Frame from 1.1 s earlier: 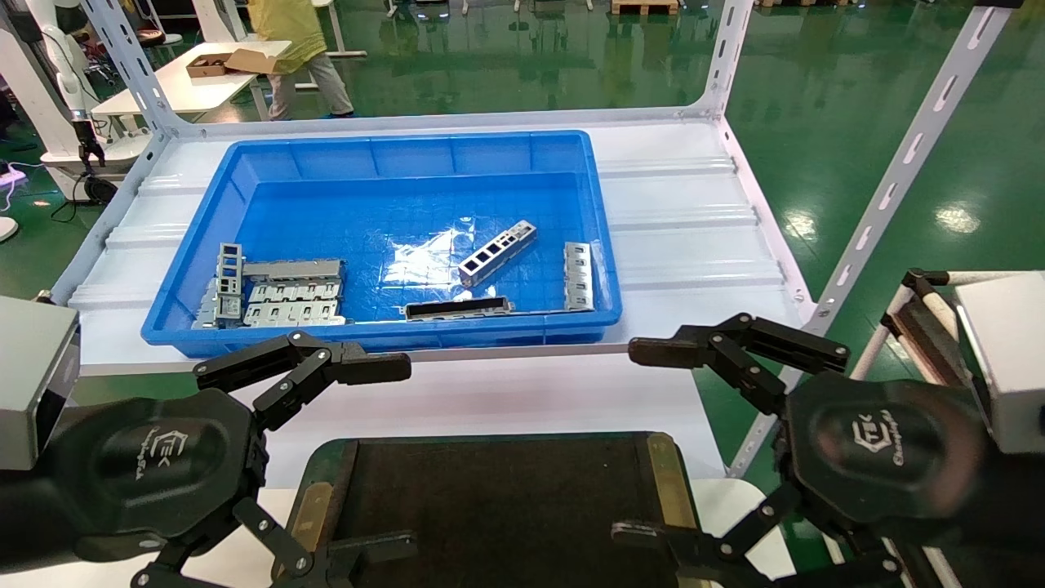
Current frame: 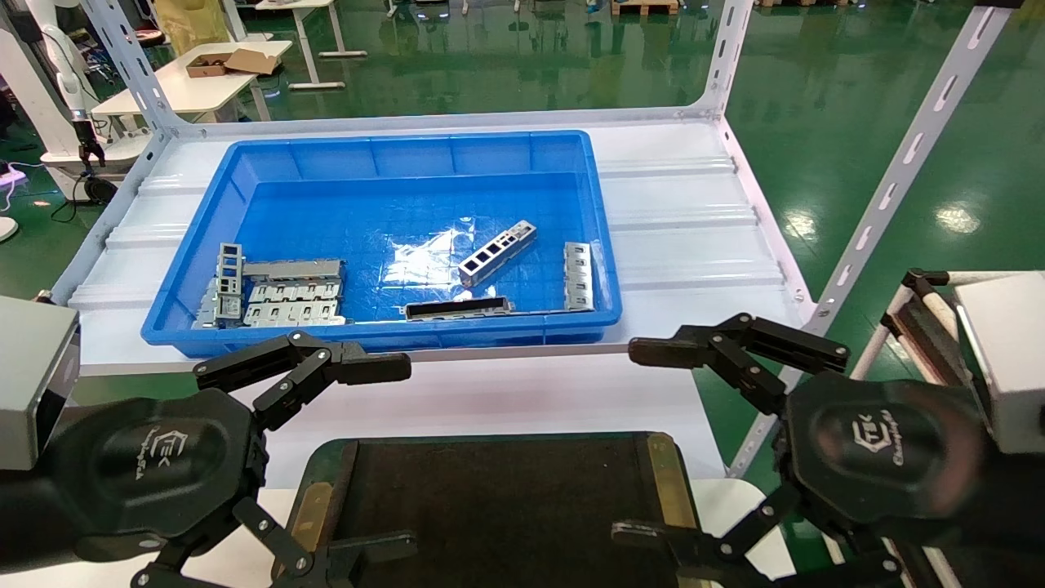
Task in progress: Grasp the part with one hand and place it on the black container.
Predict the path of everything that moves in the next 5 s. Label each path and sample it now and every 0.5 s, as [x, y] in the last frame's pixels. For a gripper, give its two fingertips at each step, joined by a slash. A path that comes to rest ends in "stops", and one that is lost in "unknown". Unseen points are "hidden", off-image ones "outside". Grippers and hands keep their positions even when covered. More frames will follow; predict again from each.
silver metal bracket with square holes: [496, 253] [496, 253] [496, 253] [496, 253] [496, 253] [497, 253] [498, 253] [506, 234] [536, 226] [567, 289] [547, 404]
robot's left gripper: [377, 504]/[375, 363] [427, 400]/[406, 302] [492, 272]/[453, 222] [514, 244]/[469, 214] [504, 258]/[459, 232] [503, 264]/[464, 243] [497, 255]/[475, 244] [495, 234]/[485, 230] [521, 192]/[512, 186] [547, 302]/[539, 294] [536, 462]/[527, 455]
robot's right gripper: [663, 506]/[665, 366] [664, 506]/[665, 366] [664, 506]/[665, 366] [664, 506]/[665, 366] [663, 505]/[664, 367] [653, 490]/[656, 375] [639, 459]/[642, 397] [635, 435]/[636, 418] stops

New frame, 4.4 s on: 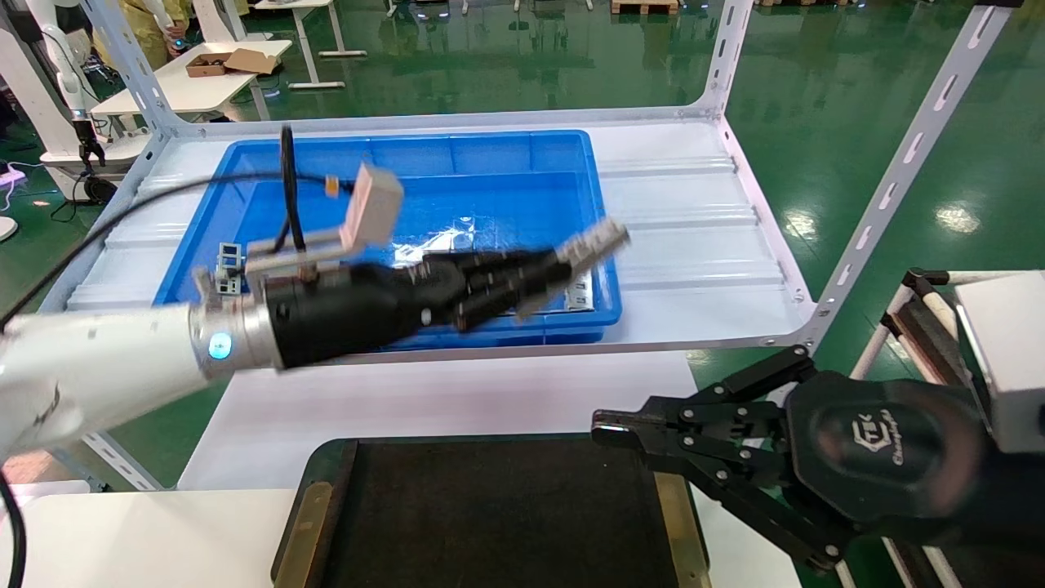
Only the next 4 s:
silver metal bracket with square holes: [572, 266] [551, 381] [531, 497] [524, 481] [524, 481] [527, 491] stops
robot's left gripper: [542, 264]/[534, 256] [542, 443]/[534, 435] [521, 483]/[511, 481] [517, 475]/[507, 477] [518, 480]/[508, 482] [522, 488]/[510, 491] [533, 468]/[510, 471] [547, 465]/[505, 458] [542, 488]/[497, 463]
robot's right gripper: [635, 430]/[635, 423] [635, 430]/[635, 423] [635, 430]/[635, 423] [635, 430]/[635, 423] [635, 430]/[635, 423] [635, 431]/[635, 422] [636, 445]/[638, 408] [646, 478]/[649, 383] [660, 501]/[662, 369]

